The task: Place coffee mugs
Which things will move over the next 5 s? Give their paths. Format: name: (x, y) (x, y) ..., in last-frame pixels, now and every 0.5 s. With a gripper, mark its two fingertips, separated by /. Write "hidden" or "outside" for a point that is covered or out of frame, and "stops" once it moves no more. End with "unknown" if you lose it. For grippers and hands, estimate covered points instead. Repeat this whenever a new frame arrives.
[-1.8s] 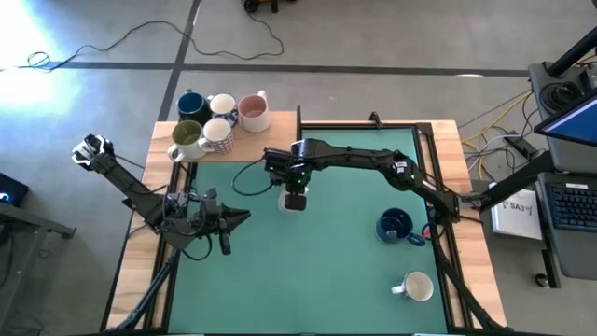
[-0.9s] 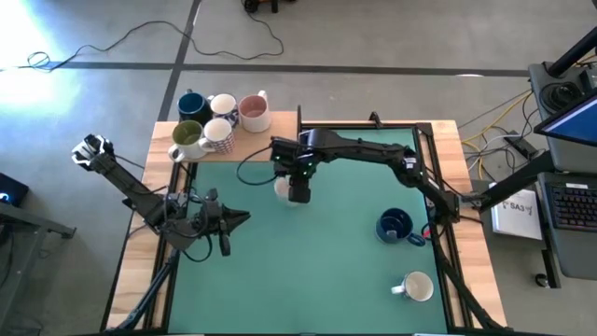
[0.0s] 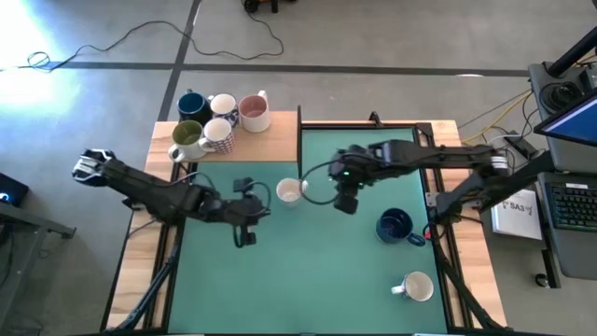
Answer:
white mug with pale green pattern: (290, 193) (290, 193) (290, 193) (290, 193) (288, 194) (287, 193) (285, 181) hidden hidden hidden (279, 133)
robot's left gripper: (270, 211)/(270, 212) (286, 216)/(286, 217) (286, 205)/(285, 212) (286, 191)/(285, 200) (286, 201)/(285, 207) (287, 203)/(287, 203) (286, 196)/(286, 196) (279, 175)/(279, 175) (275, 157)/(275, 157) (279, 153)/(278, 153) (281, 148)/(281, 148)
robot's right gripper: (333, 186)/(334, 182) (355, 193)/(358, 186) (367, 193)/(371, 186) stops

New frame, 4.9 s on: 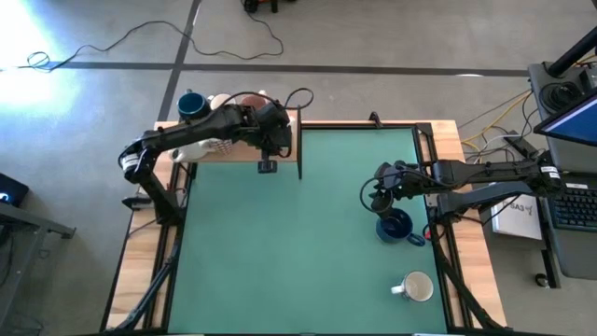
white mug with pale green pattern: (279, 133) (277, 133) (278, 131) (277, 132) (276, 131) (278, 128) (281, 119) (283, 111) stops
robot's left gripper: (281, 148)/(281, 149) (280, 147)/(280, 149) (284, 140)/(284, 145) (273, 141)/(273, 147) (273, 144)/(272, 148) (277, 140)/(276, 142) (279, 128)/(279, 129) (280, 122)/(280, 123) stops

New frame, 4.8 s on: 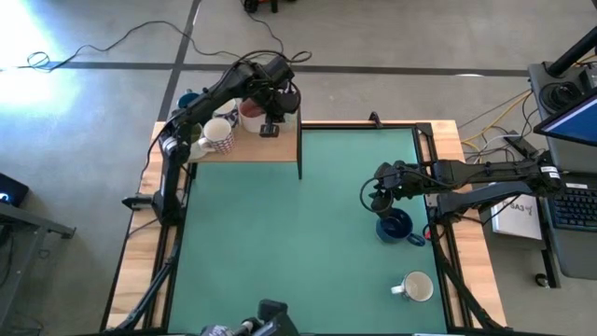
robot's left gripper: (284, 120)/(284, 121) (284, 117)/(283, 122) (274, 126)/(274, 131) (264, 167)/(264, 172) (282, 217)/(281, 222) (293, 226)/(292, 231) (293, 223)/(293, 228) (289, 237)/(288, 243) (278, 237)/(279, 243) stops
robot's right gripper: (367, 195)/(370, 189) (367, 195)/(370, 189) (367, 195)/(370, 189) (367, 195)/(370, 189) (367, 195)/(370, 189) (364, 194)/(367, 188) (364, 207)/(367, 202) (376, 246)/(378, 242) (398, 275)/(398, 270) (406, 285)/(406, 278) (415, 285)/(414, 277)

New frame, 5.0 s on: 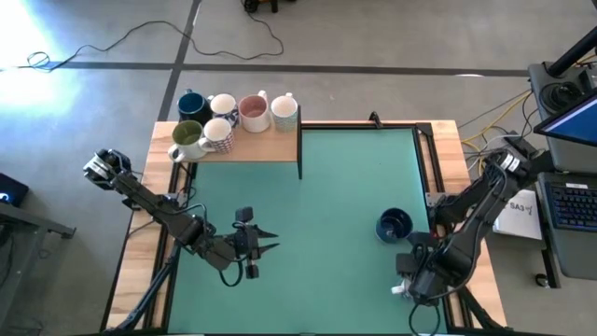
white mug with dark print: (416, 287) (416, 287) (405, 281) (368, 255) (336, 232) (312, 212) (306, 203) stops
robot's left gripper: (279, 237)/(279, 243) (279, 237)/(279, 243) (279, 237)/(279, 243) (279, 237)/(279, 243) (279, 237)/(280, 242) (271, 225)/(272, 230) (269, 222)/(271, 227) stops
robot's right gripper: (415, 285)/(414, 277) (413, 287)/(412, 281) (406, 283)/(406, 283) (366, 247)/(366, 247) (332, 218)/(332, 218) (307, 201)/(307, 201) (303, 194)/(302, 192) (322, 194)/(321, 187) (366, 228)/(369, 222) (382, 239)/(385, 233) (382, 239)/(385, 234)

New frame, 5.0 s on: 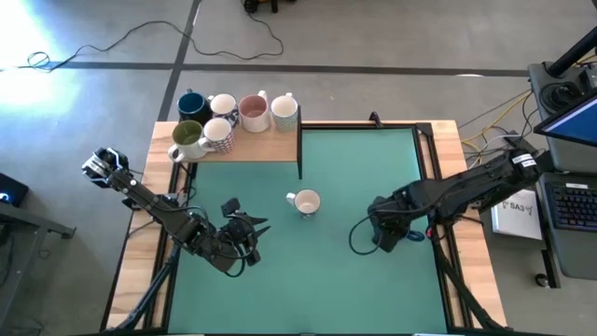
navy blue mug: (396, 227) (396, 227) (395, 228) (375, 237) (349, 243) (332, 242) (325, 240) stops
robot's left gripper: (268, 220)/(270, 225) (268, 220)/(270, 225) (268, 220)/(271, 225) (269, 220)/(271, 225) (269, 219)/(271, 224) (268, 215)/(270, 219) (268, 218)/(271, 223) (265, 215)/(267, 220) (246, 187)/(249, 192) (239, 182)/(242, 187) (234, 181)/(237, 186)
robot's right gripper: (382, 239)/(385, 234) (382, 245)/(385, 240) (381, 247)/(383, 242) (366, 258)/(366, 258) (337, 267)/(337, 267) (316, 260)/(316, 260) (324, 257)/(323, 250) (314, 223)/(313, 215) (311, 217)/(310, 208) stops

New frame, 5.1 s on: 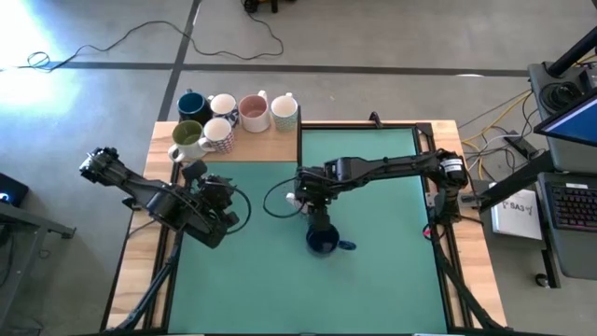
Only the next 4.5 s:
white mug with dark print: (306, 203) (306, 203) (304, 203) (291, 202) (284, 202) (283, 207) stops
robot's left gripper: (233, 180)/(236, 185) (228, 178)/(231, 183) (225, 176)/(228, 181) (223, 174)/(226, 179) (223, 174)/(226, 179) (224, 175)/(227, 180) (237, 191)/(240, 195) (264, 209)/(266, 214) (277, 221)/(277, 226) (289, 220)/(289, 226)
robot's right gripper: (305, 212)/(305, 203) (293, 209)/(295, 201) (294, 211)/(295, 207) (286, 207)/(286, 207) (279, 207)/(279, 206) (279, 212)/(279, 205) (293, 205)/(292, 197) (317, 194)/(318, 186) (338, 197)/(339, 190) (354, 199)/(355, 192)

